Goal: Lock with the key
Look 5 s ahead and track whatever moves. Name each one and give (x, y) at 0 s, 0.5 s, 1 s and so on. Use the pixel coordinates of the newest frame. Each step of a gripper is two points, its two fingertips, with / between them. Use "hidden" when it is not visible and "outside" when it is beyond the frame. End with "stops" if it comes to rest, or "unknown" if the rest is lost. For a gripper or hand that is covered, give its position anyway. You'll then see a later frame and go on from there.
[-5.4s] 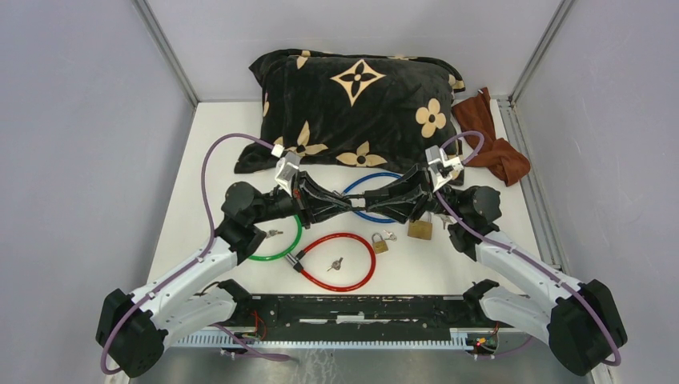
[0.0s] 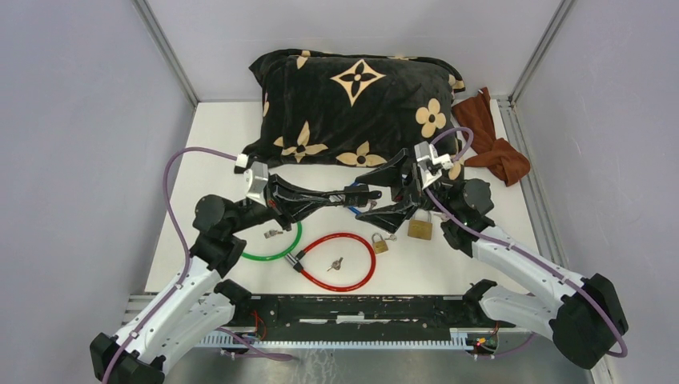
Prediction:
black padlock: (351, 195) (351, 193) (351, 191) (350, 189) (350, 187) (350, 185) (350, 183) (349, 181) (349, 179) stops
robot's left gripper: (329, 196)/(329, 196) (327, 195)/(327, 195) (328, 196)/(328, 196) (334, 191)/(334, 191) (335, 185)/(335, 185) (340, 182)/(340, 182) (343, 174)/(343, 174) (344, 175)/(344, 175) (344, 177)/(344, 177) (345, 172)/(345, 172) (339, 169)/(339, 169)
robot's right gripper: (357, 213)/(356, 179) (348, 208)/(346, 191) (343, 203)/(342, 192) (342, 197)/(341, 185) (339, 194)/(339, 183) (339, 190)/(340, 180) (339, 182)/(339, 171) (339, 182)/(338, 169) (338, 182)/(337, 168) (336, 175)/(335, 160) (333, 175)/(334, 161)

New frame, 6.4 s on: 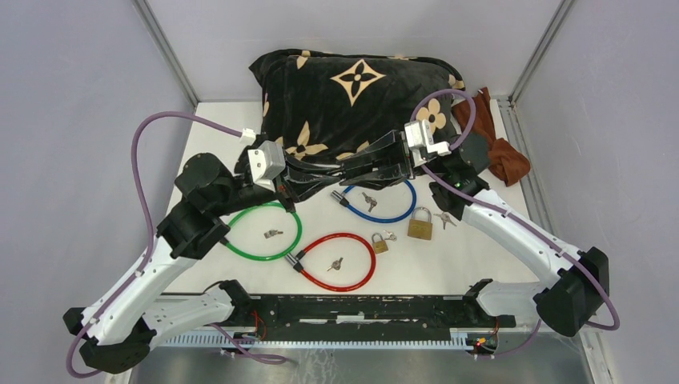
black padlock: (348, 169) (343, 173) (339, 177) (342, 168) (346, 160) (349, 162) (351, 164) (350, 176) (348, 188) (345, 193) (344, 194)
robot's left gripper: (348, 180)/(348, 180) (339, 187)/(339, 187) (334, 182)/(334, 182) (339, 167)/(339, 167) (346, 163)/(346, 163) (351, 168)/(351, 168) (353, 170)/(353, 170) (356, 175)/(356, 175) (341, 187)/(341, 187) (332, 194)/(332, 194) (330, 197)/(330, 197)
robot's right gripper: (335, 181)/(332, 165) (330, 189)/(327, 174) (326, 186)/(325, 172) (327, 177)/(328, 162) (330, 173)/(330, 155) (331, 173)/(330, 154) (331, 174)/(330, 154) (339, 180)/(339, 160) (342, 193)/(341, 179) (341, 200)/(340, 187) (339, 208)/(334, 174)

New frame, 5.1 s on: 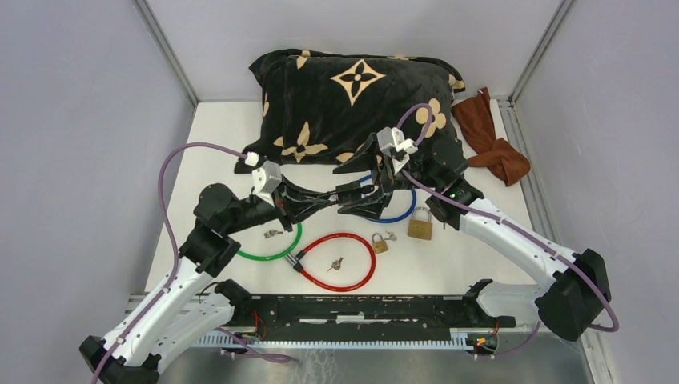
black padlock: (344, 194) (340, 199) (337, 203) (336, 203) (340, 198) (355, 191) (372, 188) (377, 193) (376, 199) (373, 206) (370, 207)
robot's left gripper: (330, 198)/(330, 198) (325, 202)/(325, 202) (324, 207)/(324, 207) (325, 208)/(325, 208) (319, 194)/(325, 214) (291, 182)/(313, 204) (257, 185)/(283, 210) (222, 181)/(254, 205) (234, 191)/(264, 213) (317, 195)/(330, 215) (341, 195)/(342, 216)
robot's right gripper: (339, 208)/(334, 171) (355, 205)/(351, 172) (352, 211)/(349, 178) (337, 210)/(335, 197) (337, 204)/(337, 194) (370, 183)/(374, 178) (377, 190)/(381, 185) (379, 197)/(384, 191) (380, 201)/(385, 195) (381, 209)/(381, 200) (381, 209)/(380, 199)

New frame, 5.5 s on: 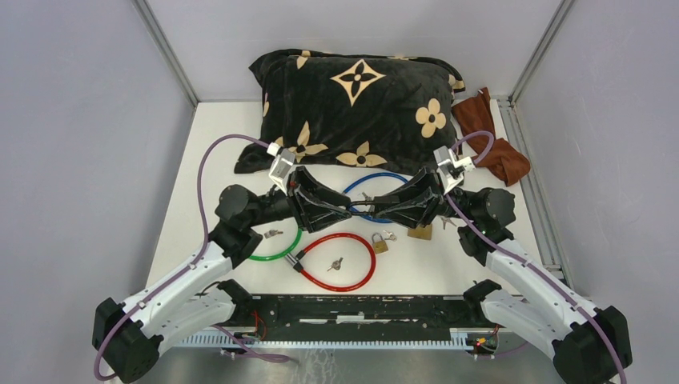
black padlock: (368, 208) (367, 207) (366, 205) (363, 201) (361, 197) (360, 193) (358, 188) (357, 182) (355, 178) (352, 181) (354, 185)
robot's left gripper: (350, 199)/(351, 212) (353, 204)/(354, 213) (353, 206)/(353, 206) (351, 197)/(351, 197) (348, 193)/(348, 193) (349, 189)/(349, 189) (347, 182)/(347, 182) (353, 195)/(353, 195) (340, 187)/(340, 187) (338, 183)/(340, 189) (340, 188)/(340, 189)
robot's right gripper: (377, 210)/(376, 199) (375, 209)/(374, 199) (373, 209)/(372, 198) (370, 207)/(369, 195) (365, 205)/(365, 193) (361, 205)/(361, 194) (356, 194)/(357, 184) (341, 165)/(342, 152) (353, 172)/(356, 162) (347, 173)/(349, 163) (345, 176)/(347, 166)

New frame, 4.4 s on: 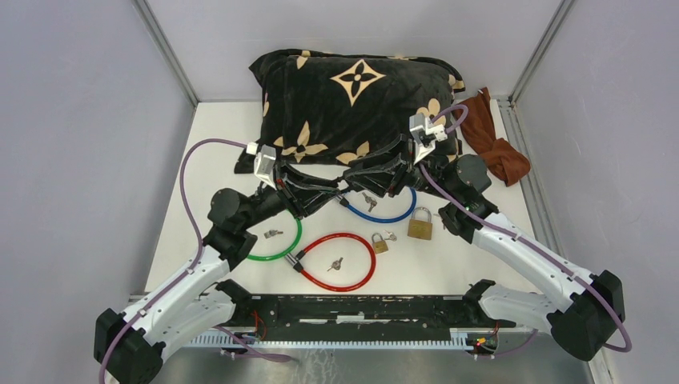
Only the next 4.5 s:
black padlock: (352, 180) (353, 184) (355, 190) (354, 194) (352, 197) (353, 197) (355, 196) (355, 194) stops
robot's left gripper: (337, 183)/(339, 189) (340, 188)/(340, 188) (340, 195)/(340, 195) (340, 201)/(340, 201) (340, 201)/(340, 201) (334, 193)/(336, 206) (335, 189)/(338, 202) (338, 192)/(339, 197) (338, 191)/(338, 191) (339, 190)/(339, 190)
robot's right gripper: (347, 172)/(349, 162) (346, 175)/(347, 164) (352, 201)/(354, 165) (355, 203)/(354, 185) (352, 201)/(352, 190) (356, 198)/(356, 188) (358, 197)/(358, 187) (358, 197)/(357, 186) (353, 197)/(353, 186) (348, 196)/(348, 185)

